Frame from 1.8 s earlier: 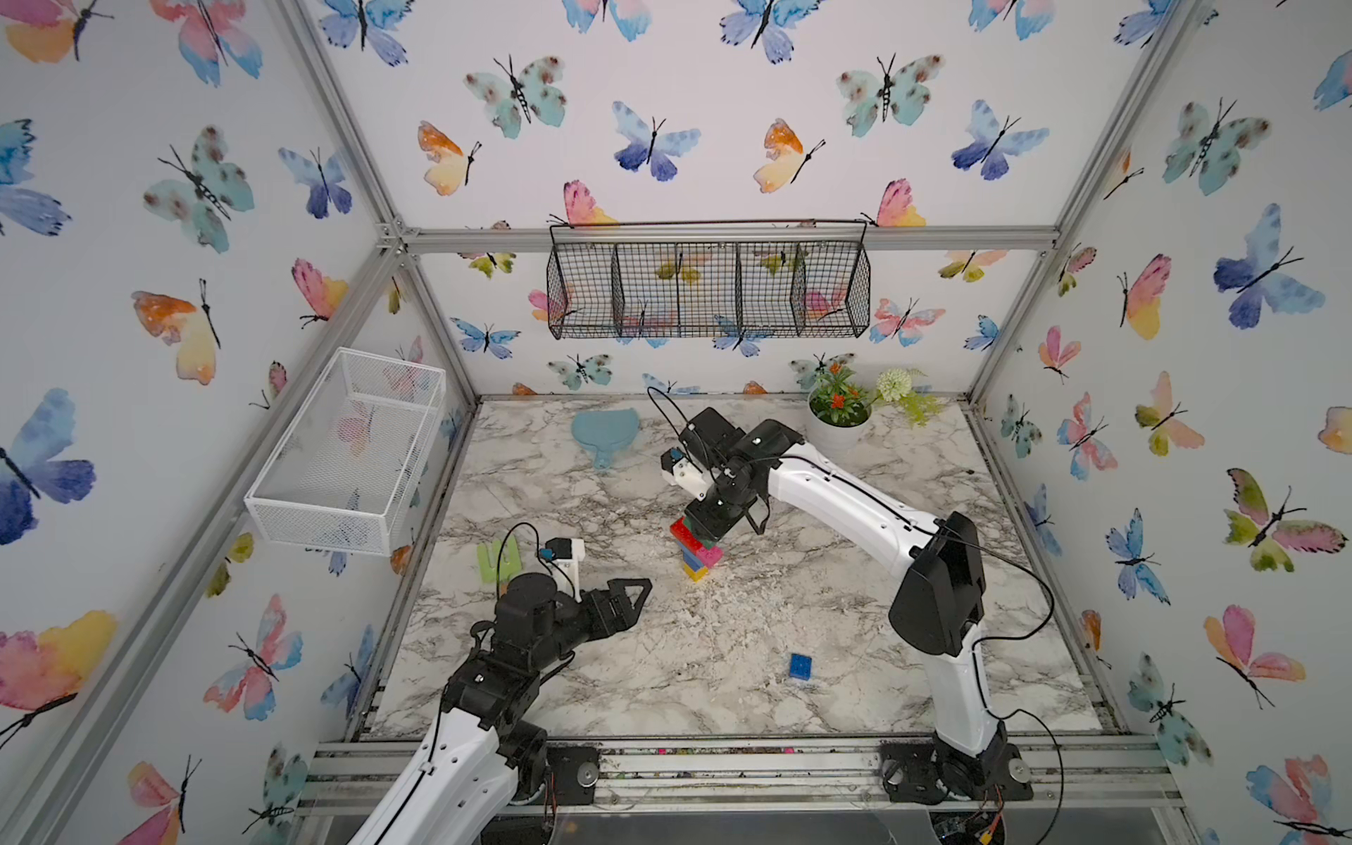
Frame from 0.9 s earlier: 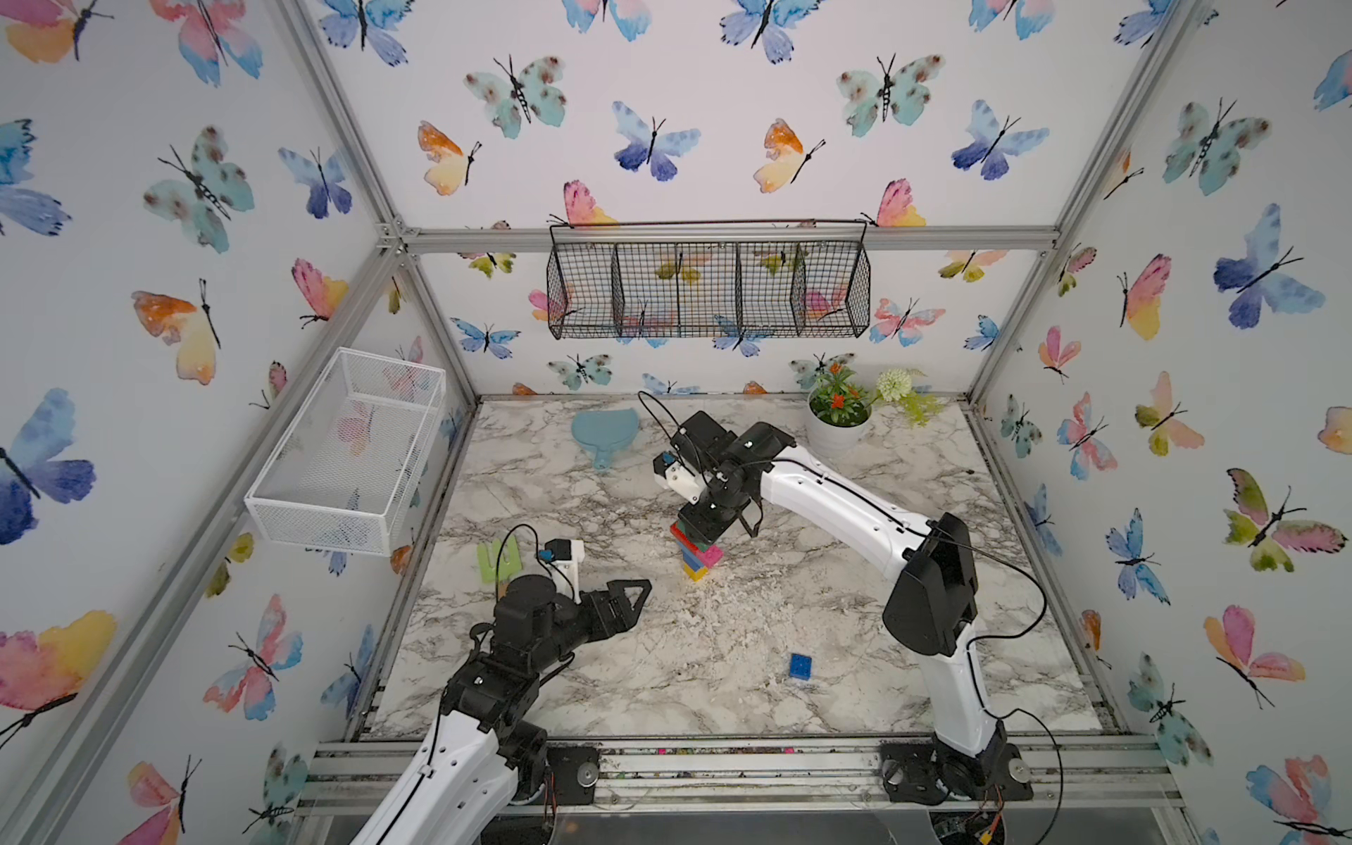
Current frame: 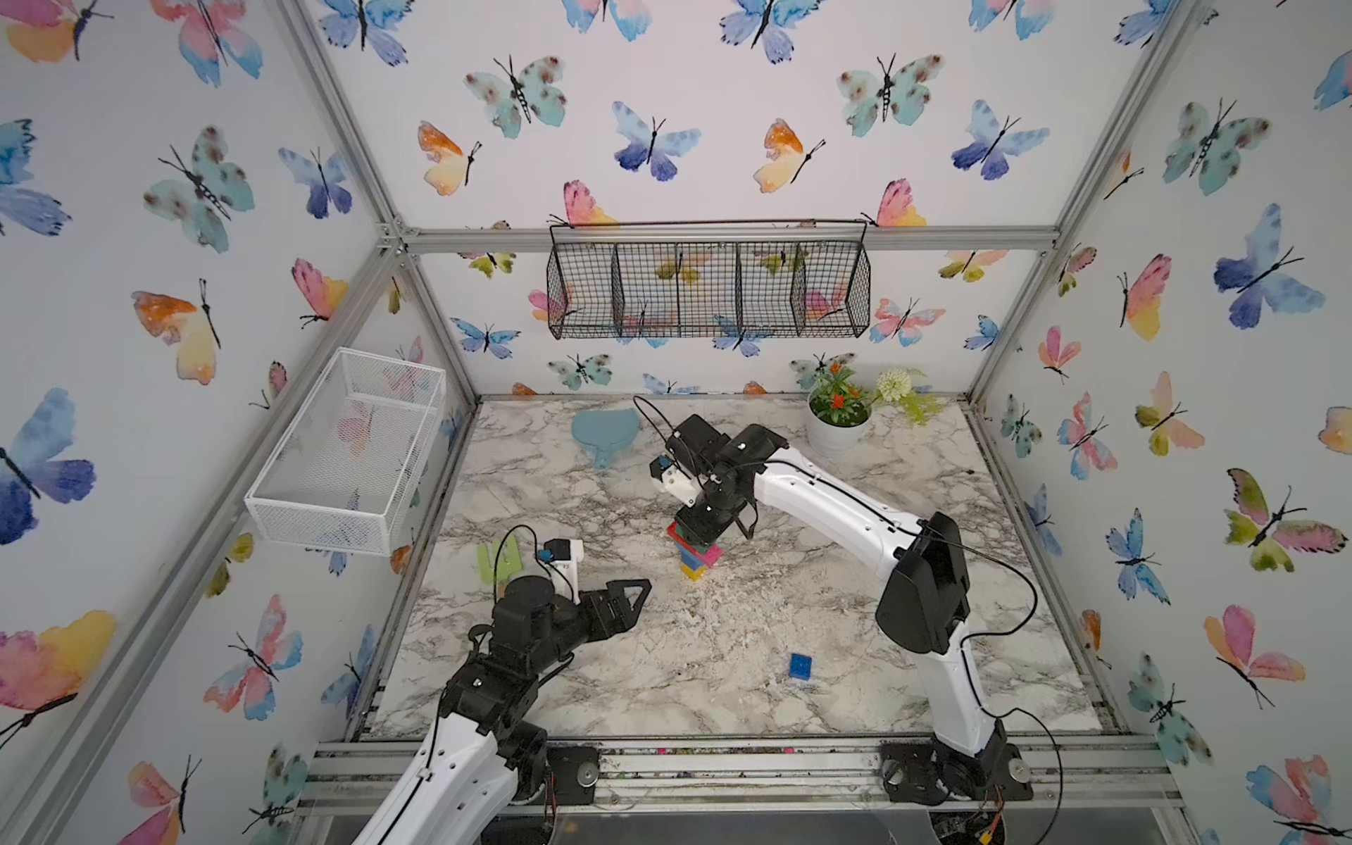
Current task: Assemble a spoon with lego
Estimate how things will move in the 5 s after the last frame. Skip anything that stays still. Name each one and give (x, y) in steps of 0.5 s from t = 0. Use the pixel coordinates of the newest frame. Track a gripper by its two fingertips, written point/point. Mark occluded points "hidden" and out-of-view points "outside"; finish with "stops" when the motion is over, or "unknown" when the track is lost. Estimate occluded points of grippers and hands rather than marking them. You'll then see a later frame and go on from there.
right gripper: (695, 545)/(680, 526) (693, 545)/(678, 526) (693, 545)/(678, 526) (693, 545)/(678, 526) (693, 545)/(678, 526) (688, 543)/(675, 524) (682, 549)/(671, 522) (671, 557)/(662, 524) (758, 552)/(746, 522) (796, 656)/(795, 626) (789, 667)/(803, 648)

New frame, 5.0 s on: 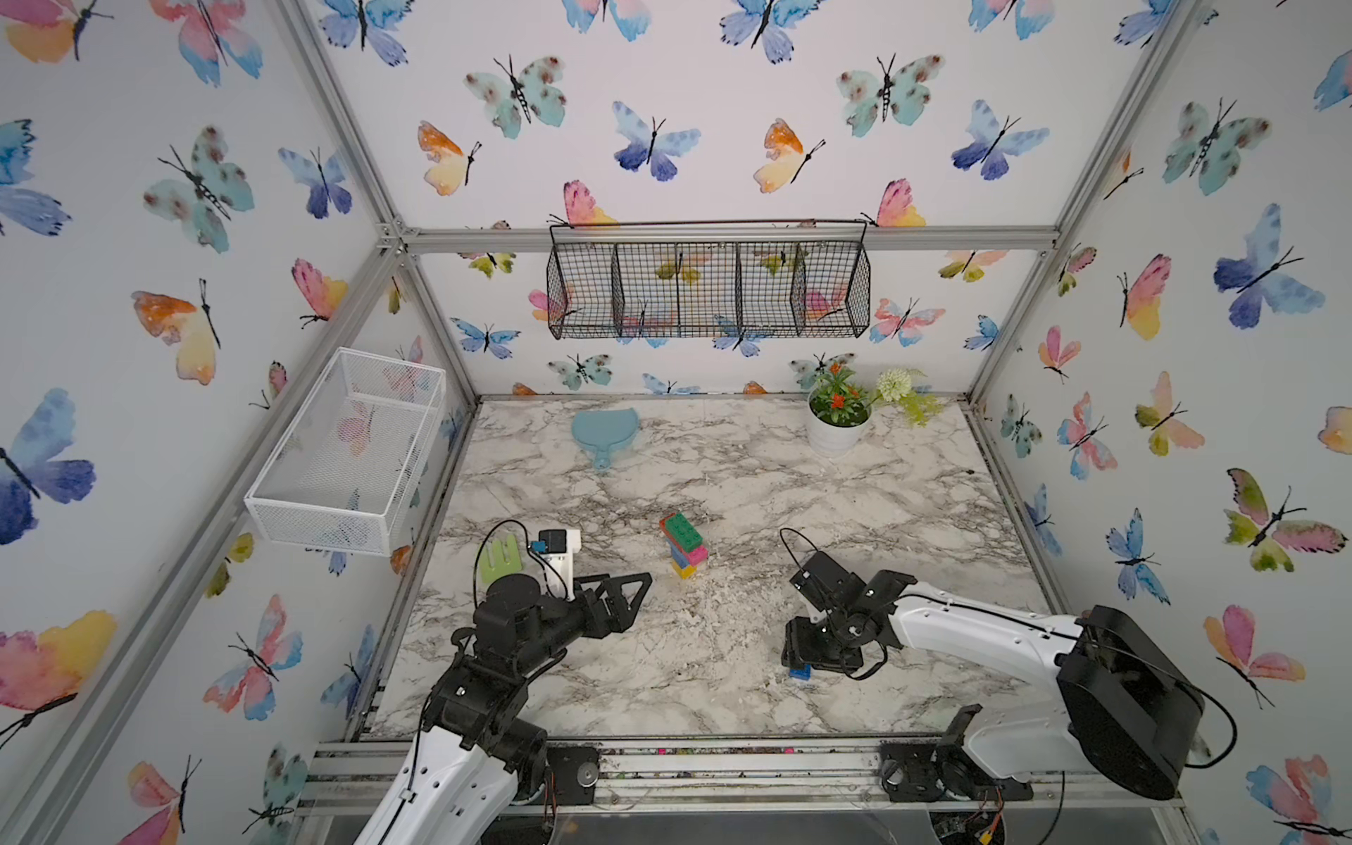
right gripper: (788, 668)/(803, 649) (796, 668)/(803, 647) (770, 621)/(768, 600) (711, 539)/(700, 518) (696, 531)/(685, 512) (691, 534)/(678, 515) (687, 530)/(676, 511) stops

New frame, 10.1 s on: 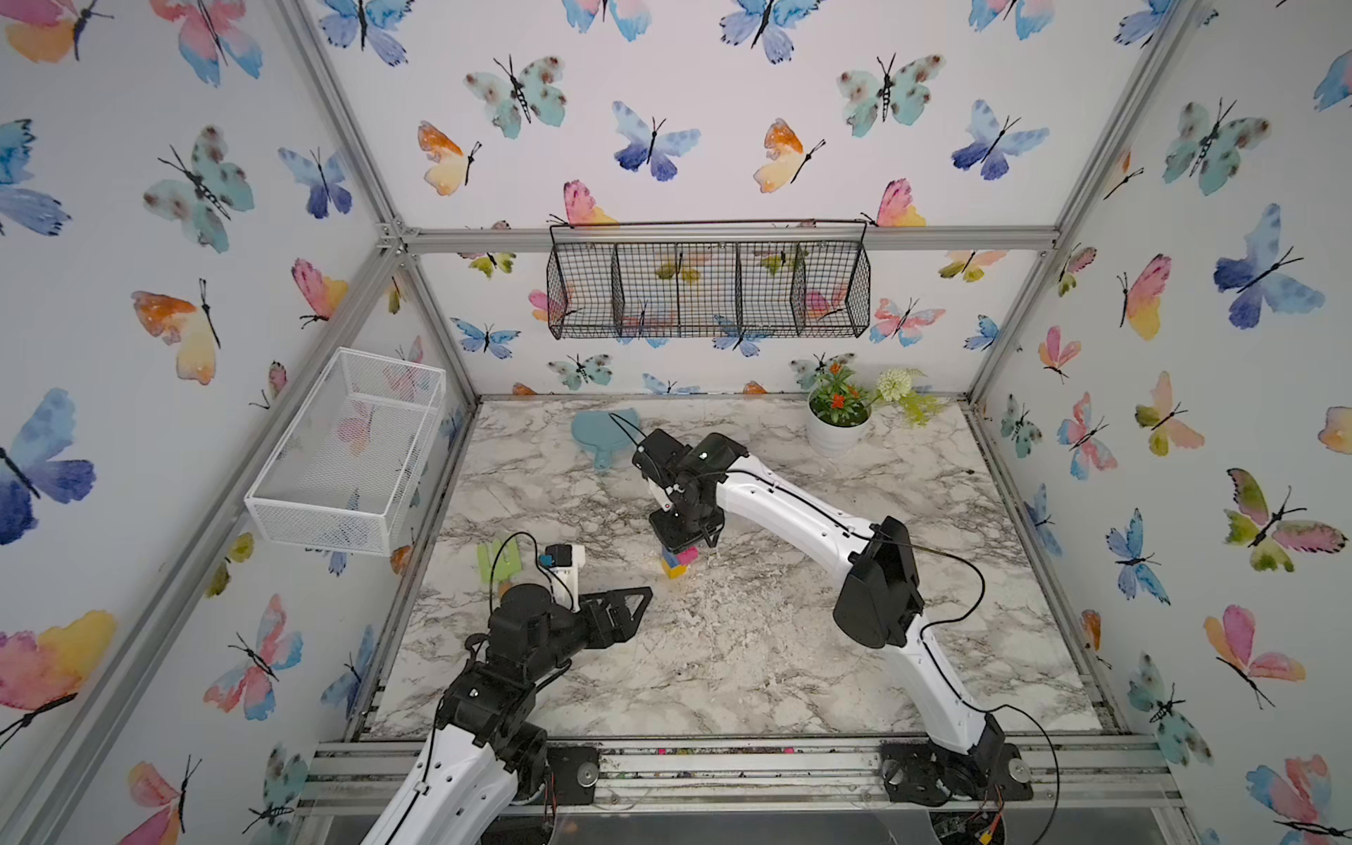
multicolored lego stack: (674, 549) (718, 534) (723, 543) (728, 552) stops
left gripper: (653, 589)/(636, 596) (665, 549)/(623, 545) (699, 565)/(660, 542) (733, 580)/(696, 539) (741, 572)/(712, 537) (744, 566)/(716, 545) stops
right gripper: (670, 551)/(661, 528) (731, 539)/(716, 518) (736, 544)/(726, 521) (740, 550)/(735, 525) stops

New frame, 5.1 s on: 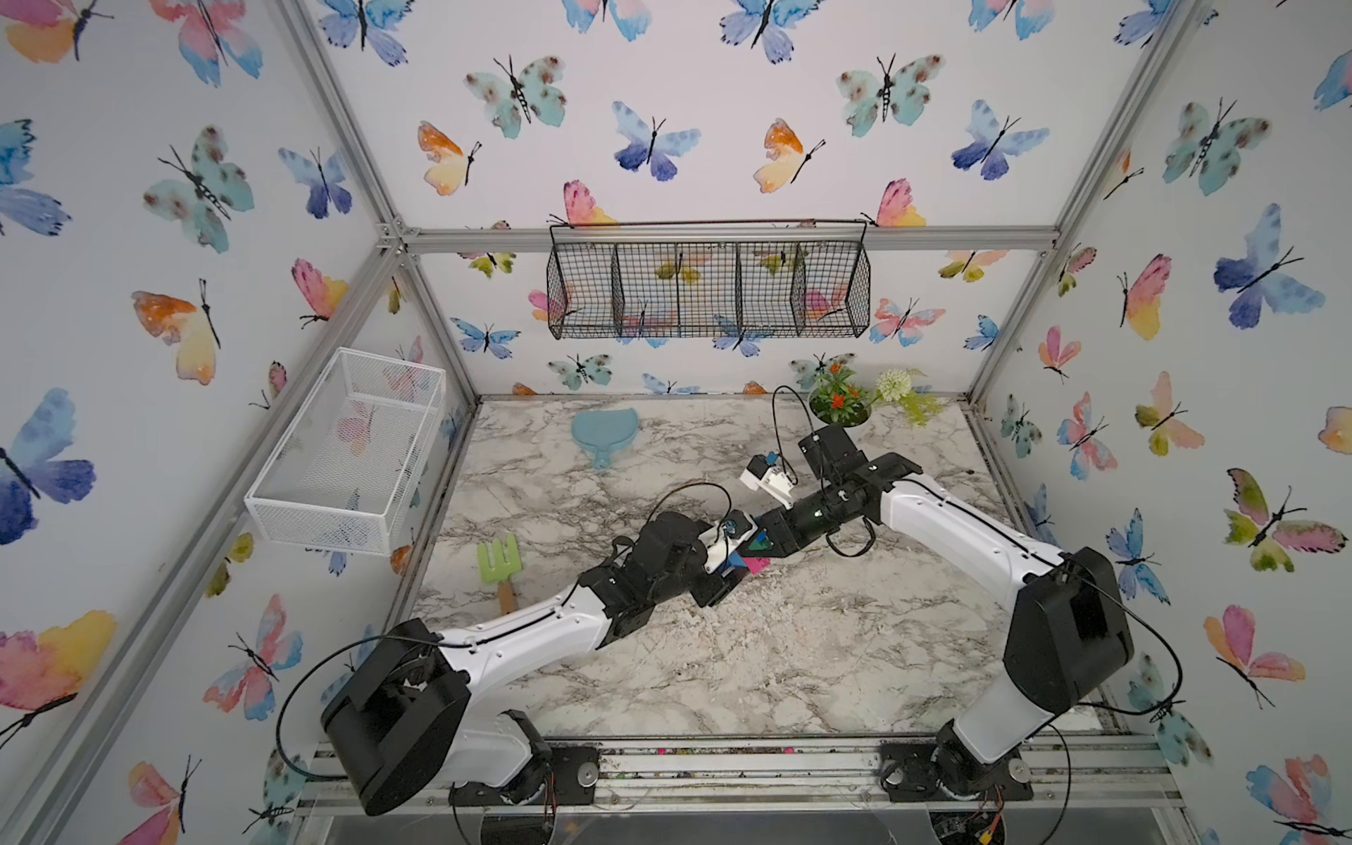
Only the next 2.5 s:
multicolored lego stack: (735, 553) (733, 562) (732, 575) stops
green lego brick: (752, 539) (750, 546) (751, 559) (757, 564) stops
small blue lego brick: (760, 537) (758, 542) (760, 554) (766, 561) stops
left gripper: (746, 568)/(720, 551) (742, 577)/(719, 559) (737, 591)/(717, 572) (736, 601)/(718, 579) (740, 593)/(717, 568) (637, 575)/(615, 537)
right gripper: (741, 553)/(746, 528) (757, 544)/(768, 517) (793, 518)/(809, 502) (812, 501)/(829, 487) (823, 490)/(839, 479) (853, 529)/(862, 508)

